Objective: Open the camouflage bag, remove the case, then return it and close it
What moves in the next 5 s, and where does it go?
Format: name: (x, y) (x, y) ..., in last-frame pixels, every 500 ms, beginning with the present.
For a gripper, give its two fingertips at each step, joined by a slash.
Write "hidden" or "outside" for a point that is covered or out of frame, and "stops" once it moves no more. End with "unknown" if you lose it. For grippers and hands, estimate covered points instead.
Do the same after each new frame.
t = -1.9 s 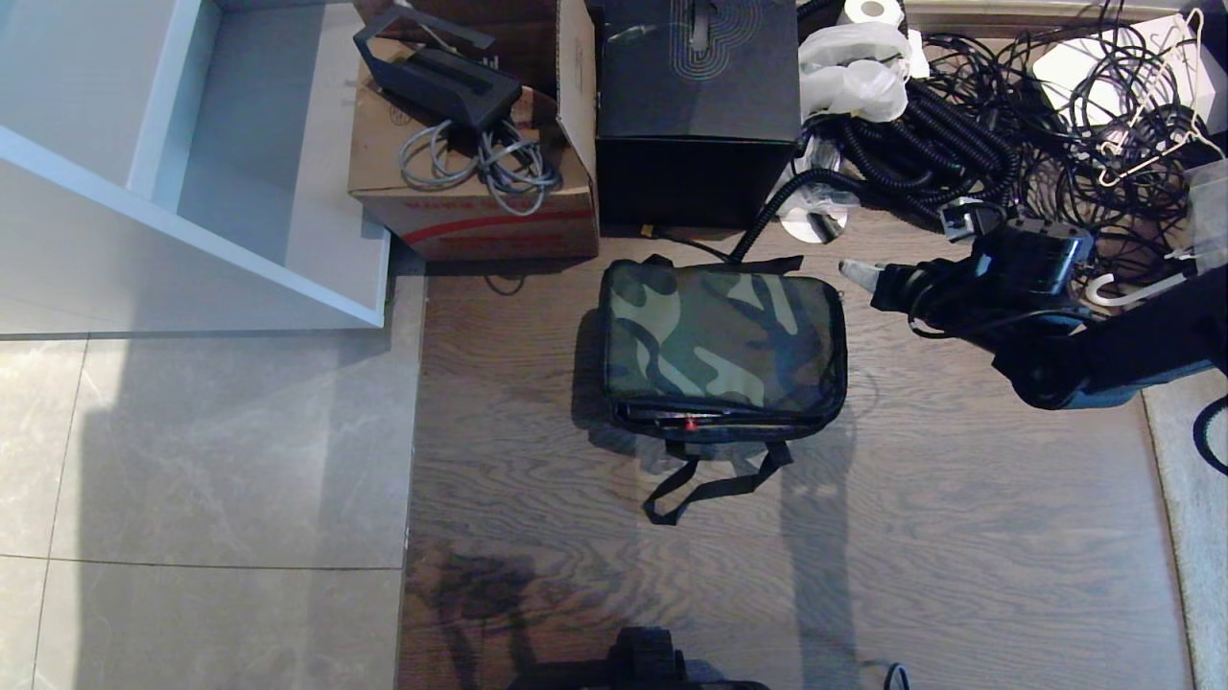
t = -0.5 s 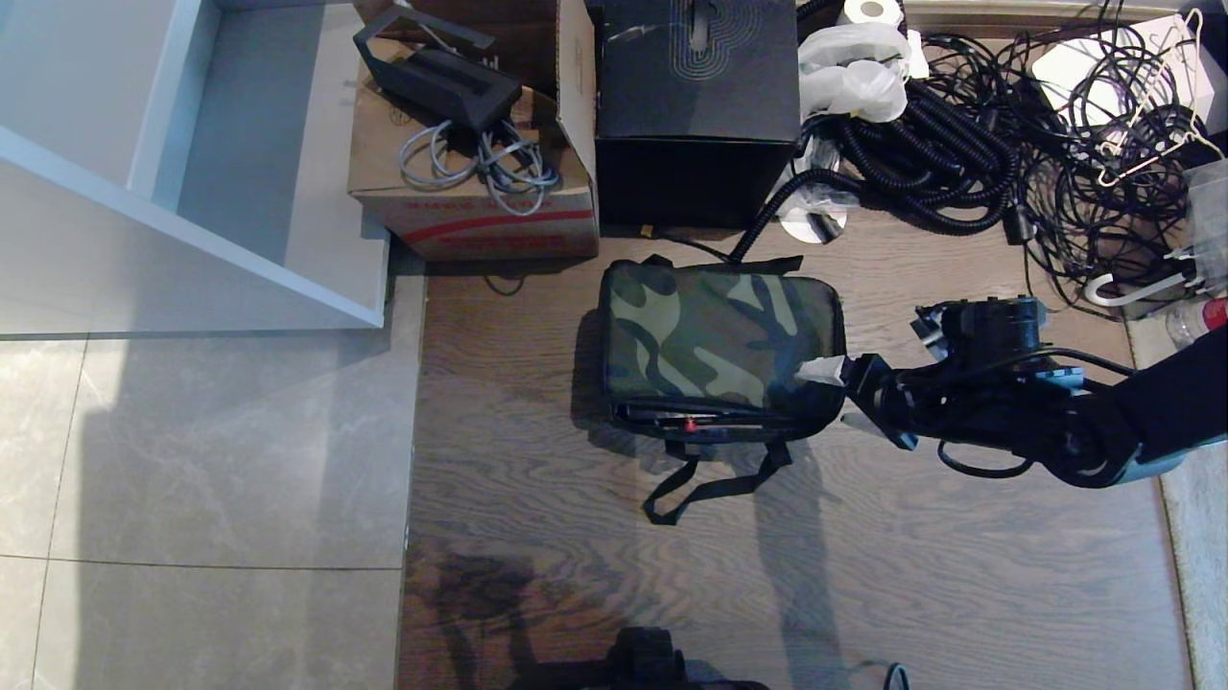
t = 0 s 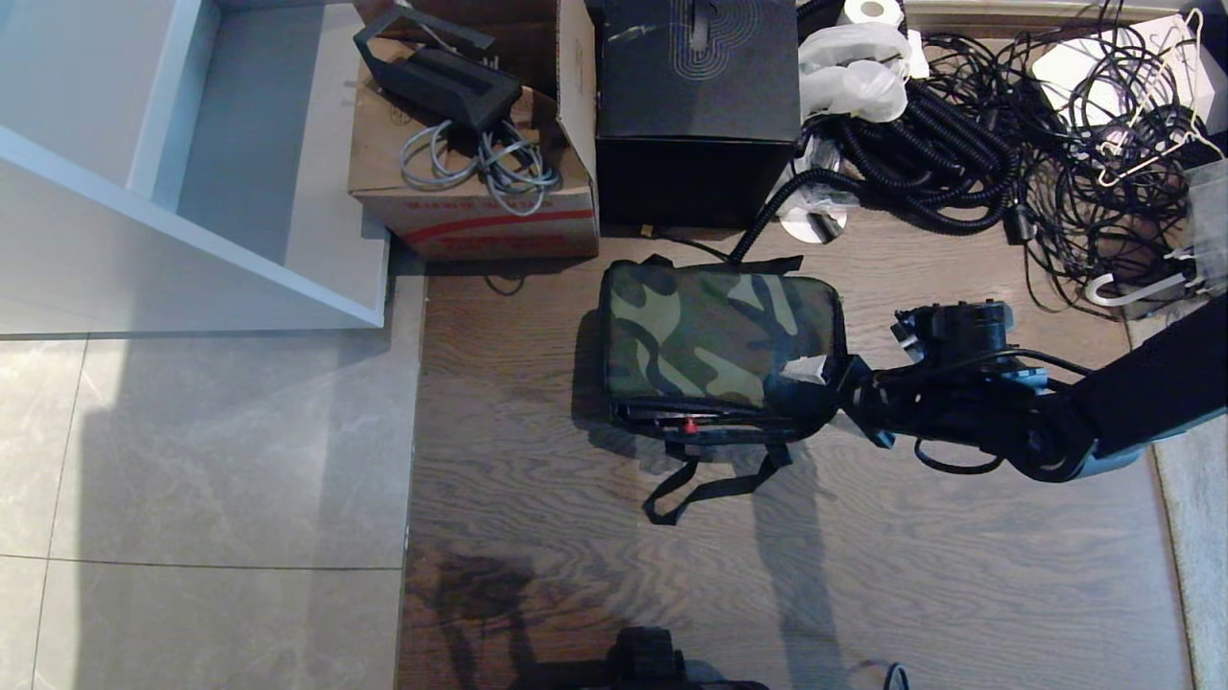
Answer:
camouflage bag: (723, 355) (723, 353) (722, 351) (722, 347) (728, 320) (729, 307) stops
robot's right gripper: (785, 359)/(828, 402) (777, 339)/(815, 378) (802, 326)/(810, 335) (819, 263)/(820, 265) (832, 184)/(857, 204) (844, 137)/(889, 164) (829, 184)/(885, 209) (833, 311)/(860, 317) (845, 380)/(850, 381) (826, 384)/(870, 391) (814, 390)/(857, 397)

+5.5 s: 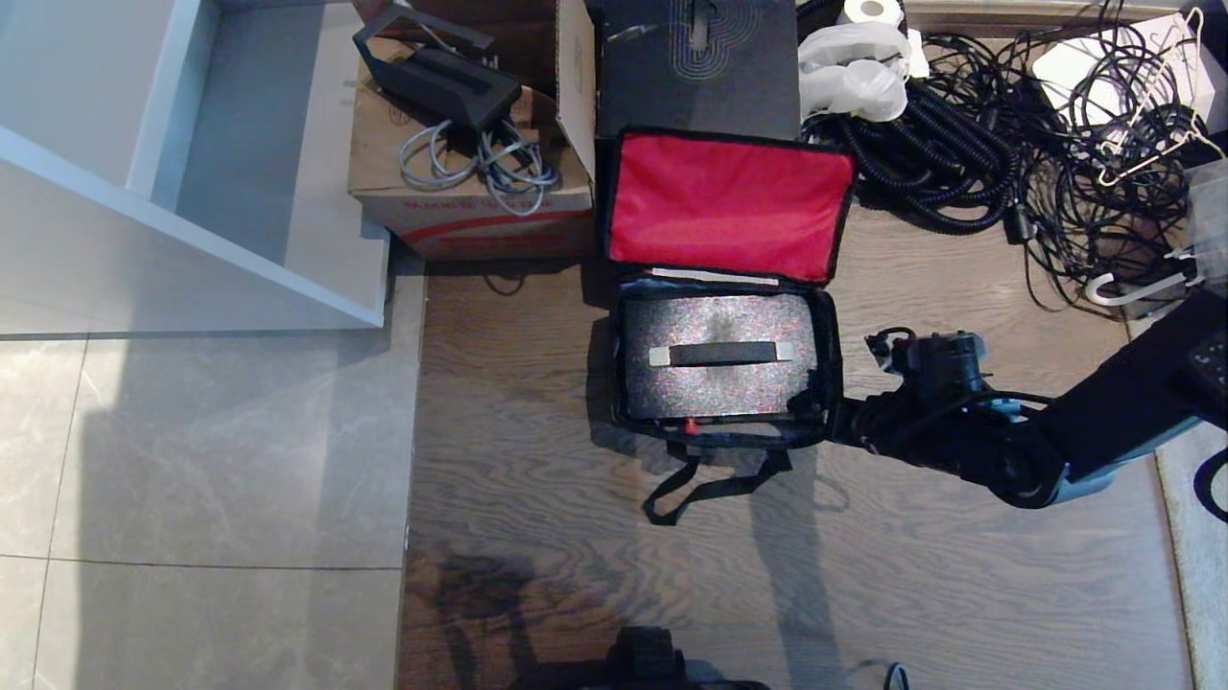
camouflage bag: (727, 309) (724, 333) (722, 358) (719, 378) (719, 378) (719, 378) (723, 374) (731, 368) stops
black case with handle: (721, 362) (719, 374) (716, 386) (714, 395) (714, 395) (714, 395) (719, 389) (729, 377) stops
robot's right gripper: (827, 404)/(829, 405) (804, 464)/(806, 465) (795, 489)/(819, 493) (773, 451)/(832, 448) (719, 420)/(783, 378) (706, 421)/(762, 363) (711, 403)/(763, 347) (745, 348)/(796, 295) (753, 346)/(804, 297) (756, 354)/(804, 312) (768, 348)/(783, 336)

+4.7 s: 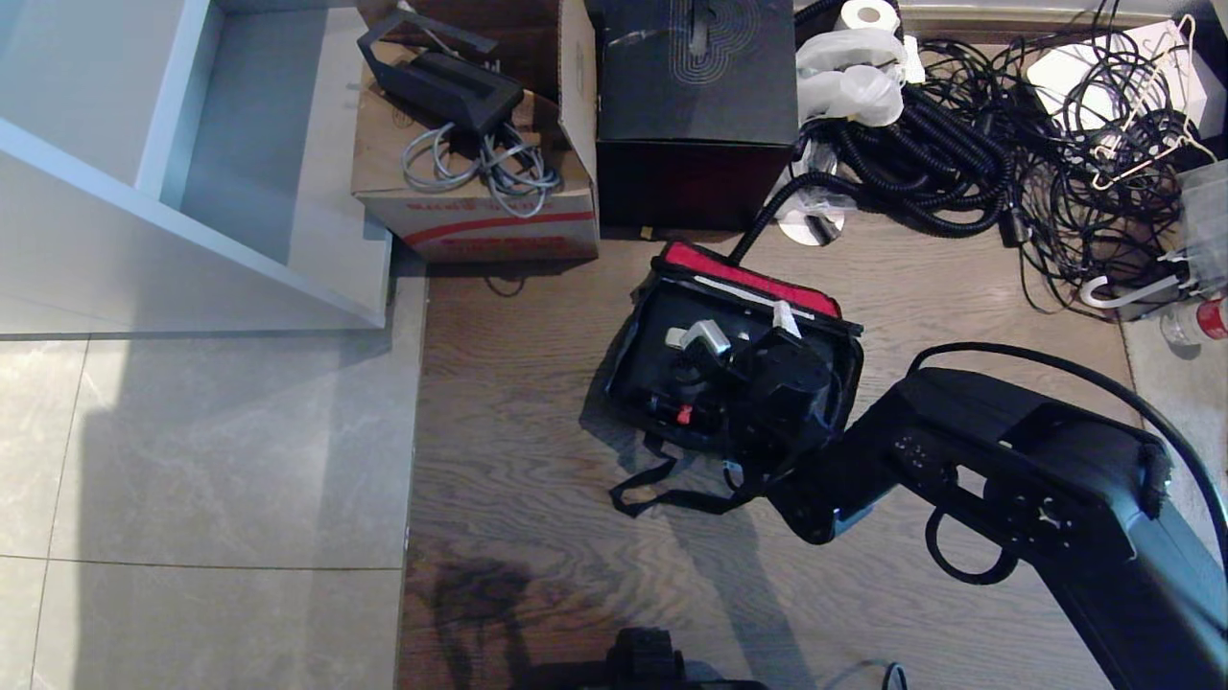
camouflage bag: (735, 364) (737, 364) (743, 364) (751, 348) (759, 332) (760, 324) stops
black case with handle: (735, 366) (737, 372) (743, 372) (756, 342) (770, 312) (796, 290) (856, 265) (955, 259) (1049, 279) (1060, 324) (1023, 368)
robot's right gripper: (762, 351)/(798, 321) (767, 347)/(772, 343) (771, 320)/(777, 315) (799, 268)/(807, 262) (825, 232)/(834, 225) (853, 197)/(864, 190) (912, 168)/(925, 160) (1052, 161)/(1067, 153) (1199, 201)/(1215, 194) (1165, 266)/(1180, 262) (1114, 323)/(1128, 320)

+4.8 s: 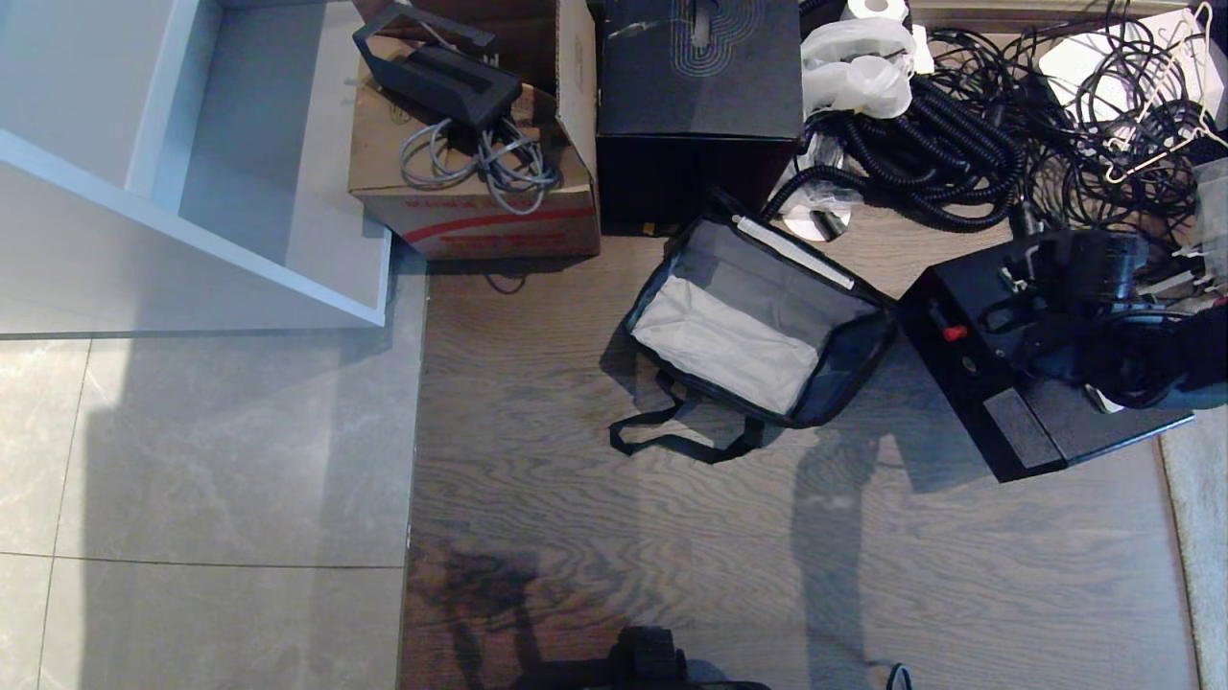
camouflage bag: (758, 320) (754, 322) (754, 322) (754, 322) (754, 322) (754, 322) (754, 322) (754, 322) (754, 322) (752, 329) (746, 343)
black case with handle: (1042, 357) (998, 383) (998, 383) (998, 383) (998, 383) (998, 383) (998, 383) (998, 383) (998, 383) (992, 389) (981, 400)
robot's right gripper: (1135, 302)/(1148, 299) (1064, 382)/(1113, 372) (963, 431)/(1041, 412) (1089, 457)/(1142, 444) outside outside outside stops

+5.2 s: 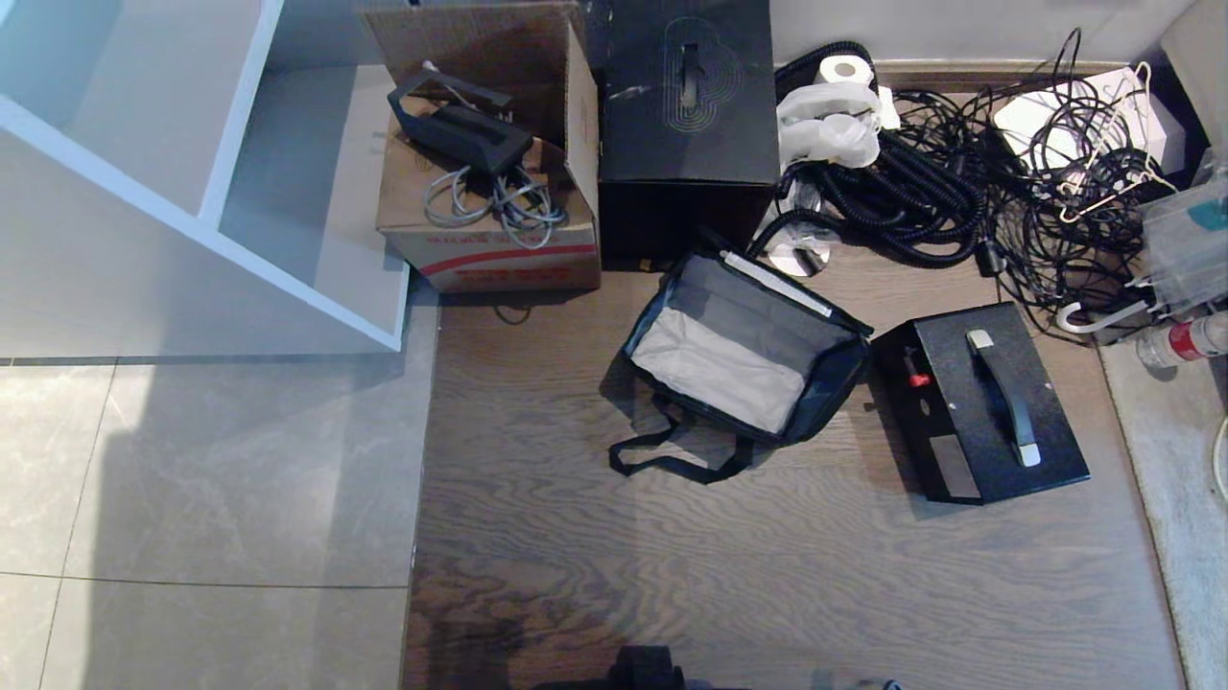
camouflage bag: (744, 349) (737, 372) stops
black case with handle: (977, 404) (959, 424) stops
robot's right gripper: outside outside outside outside outside (1217, 403)/(1219, 403) (1003, 355)/(1005, 356) (964, 379)/(998, 388) (974, 391)/(1046, 387) (1002, 403)/(1082, 391) (984, 412)/(1064, 401)

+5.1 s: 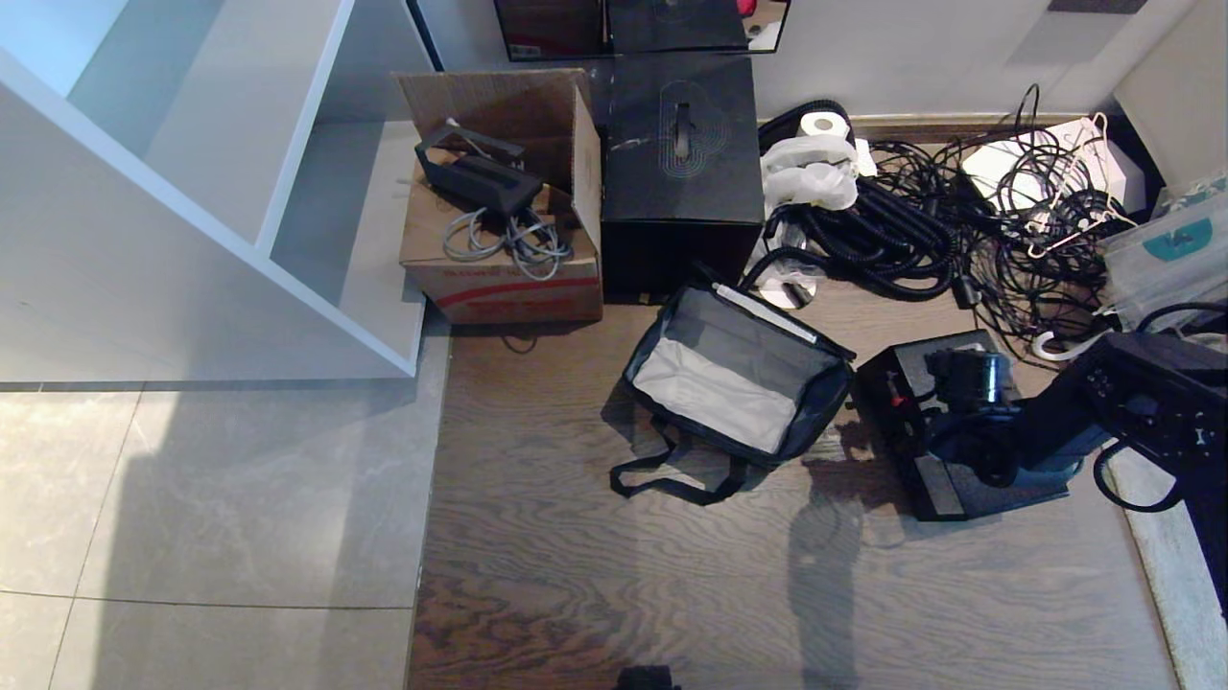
black case with handle: (959, 426) (959, 426) (961, 426) (963, 426) (966, 429) (992, 412) (1004, 373) (951, 330) (877, 313) (805, 324) (769, 332)
robot's right gripper: (979, 411)/(1060, 400) (963, 411)/(1046, 402) (988, 403)/(1072, 394) (1021, 401)/(1106, 392) (1038, 407)/(1077, 403) (1061, 392)/(1070, 391) (1111, 319)/(1122, 317) (1054, 238)/(1066, 234) (921, 219)/(933, 214) (826, 232)/(836, 226) (778, 246)/(787, 239)

